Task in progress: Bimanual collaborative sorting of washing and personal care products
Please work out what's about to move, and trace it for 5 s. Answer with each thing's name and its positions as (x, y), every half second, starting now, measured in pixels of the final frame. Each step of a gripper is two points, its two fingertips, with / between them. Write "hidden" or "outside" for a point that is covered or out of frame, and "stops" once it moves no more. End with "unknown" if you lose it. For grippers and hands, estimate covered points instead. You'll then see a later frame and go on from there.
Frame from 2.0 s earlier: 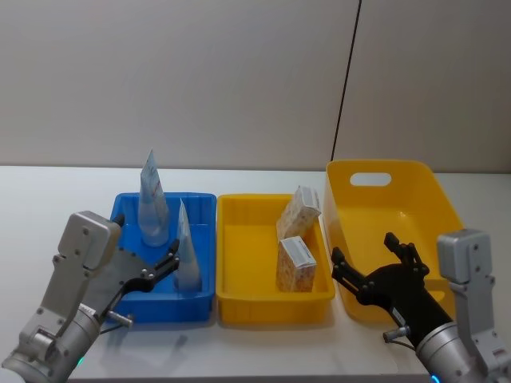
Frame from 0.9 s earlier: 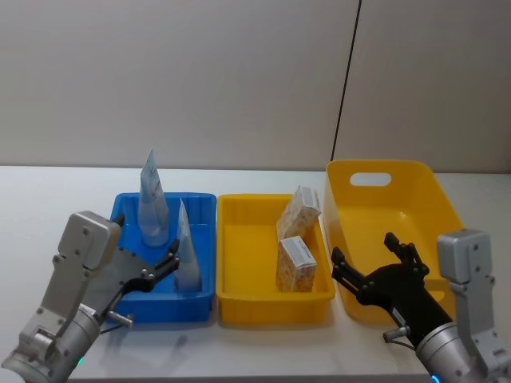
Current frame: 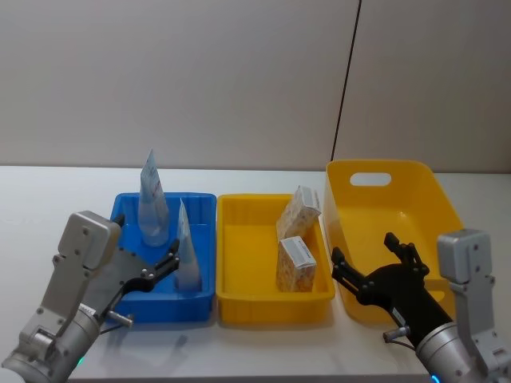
light blue and white tube: (187, 252) (187, 252) (187, 252) (187, 252) (186, 251) (182, 245) (178, 238) (172, 225) (169, 208) (185, 176) (222, 192)
robot's left gripper: (124, 217)/(175, 243) (134, 226)/(183, 251) (155, 244)/(200, 268) (165, 247)/(208, 268) (157, 238)/(200, 254) (156, 230)/(198, 242) (165, 229)/(192, 236) (168, 223)/(181, 226) (164, 191)/(176, 195) (184, 160)/(196, 165) (225, 176)/(235, 182)

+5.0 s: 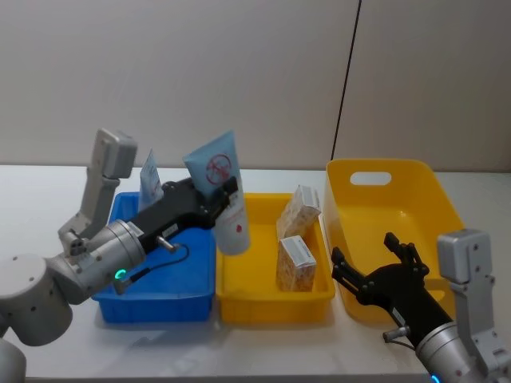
light blue and white tube: (222, 192) (240, 208) (246, 215) (247, 216) (248, 216) (248, 216) (248, 216) (247, 217) (244, 218) (272, 206) (343, 173)
robot's left gripper: (225, 176)/(235, 182) (245, 193)/(254, 200) (251, 198)/(260, 205) (253, 200)/(261, 207) (253, 201)/(262, 208) (254, 201)/(262, 208) (254, 201)/(262, 208) (253, 200)/(262, 208) (250, 195)/(270, 212) (243, 191)/(275, 218) (243, 191)/(275, 218)
robot's right gripper: (335, 250)/(386, 234) (333, 250)/(384, 234) (312, 261)/(359, 238) (284, 271)/(329, 243) (257, 266)/(301, 237) (231, 265)/(275, 237) (216, 263)/(259, 237) (217, 257)/(246, 240) (216, 256)/(244, 240) (246, 239)/(275, 225) (305, 198)/(337, 188)

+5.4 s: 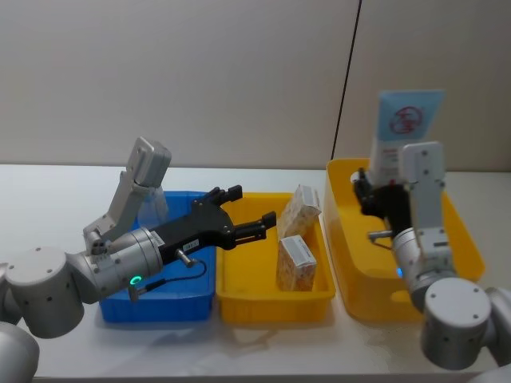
light blue and white tube: (400, 146) (422, 162) (433, 176) (422, 196) (408, 219) (402, 232) (398, 242) stops
robot's left gripper: (243, 191)/(275, 218) (243, 191)/(275, 218) (243, 191)/(275, 218) (243, 191)/(275, 218) (243, 191)/(275, 218) (243, 191)/(275, 218) (243, 191)/(275, 218) (234, 195)/(268, 222) (204, 206)/(243, 233) (173, 213)/(216, 240) (140, 216)/(189, 243)
robot's right gripper: (363, 169)/(397, 163) (399, 184)/(433, 181) (398, 209)/(430, 207) (395, 216)/(427, 215) (386, 220)/(435, 217) (386, 220)/(435, 218) (378, 205)/(428, 203) (371, 192)/(421, 189) (361, 209)/(412, 202) (344, 235)/(395, 223) (334, 250)/(386, 234)

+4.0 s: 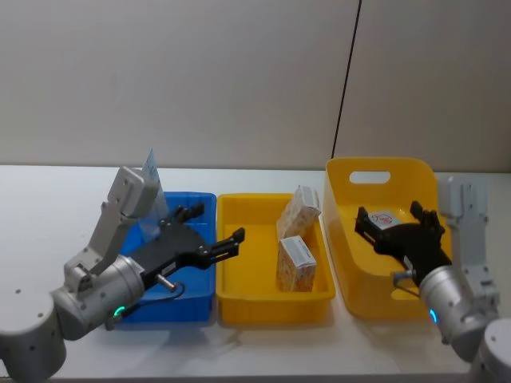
robot's left gripper: (204, 206)/(243, 233) (173, 213)/(216, 240) (140, 216)/(189, 243) (124, 217)/(175, 243) stops
robot's right gripper: (361, 209)/(412, 202) (344, 235)/(395, 223) (334, 250)/(386, 234) (335, 250)/(386, 234) (335, 255)/(386, 239) (324, 274)/(373, 257) (301, 283)/(348, 265) (289, 279)/(335, 264) (277, 271)/(323, 257) (272, 265)/(318, 253) (279, 260)/(309, 252)

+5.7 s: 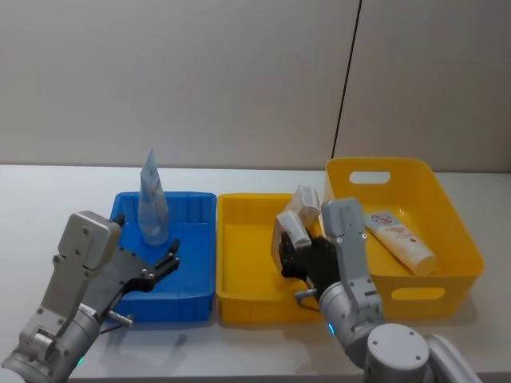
small patterned carton: (291, 243) (313, 184) (365, 151) (421, 165) (443, 207) (436, 251) (414, 280) (402, 285) stops
robot's right gripper: (285, 235)/(300, 232) (300, 177)/(317, 175) (367, 130)/(385, 131) (430, 148)/(448, 151) (445, 191)/(463, 193) (439, 229)/(462, 231) (427, 239)/(473, 243) (423, 228)/(475, 234) (420, 192)/(473, 199) (408, 195)/(461, 197) (365, 222)/(417, 214)

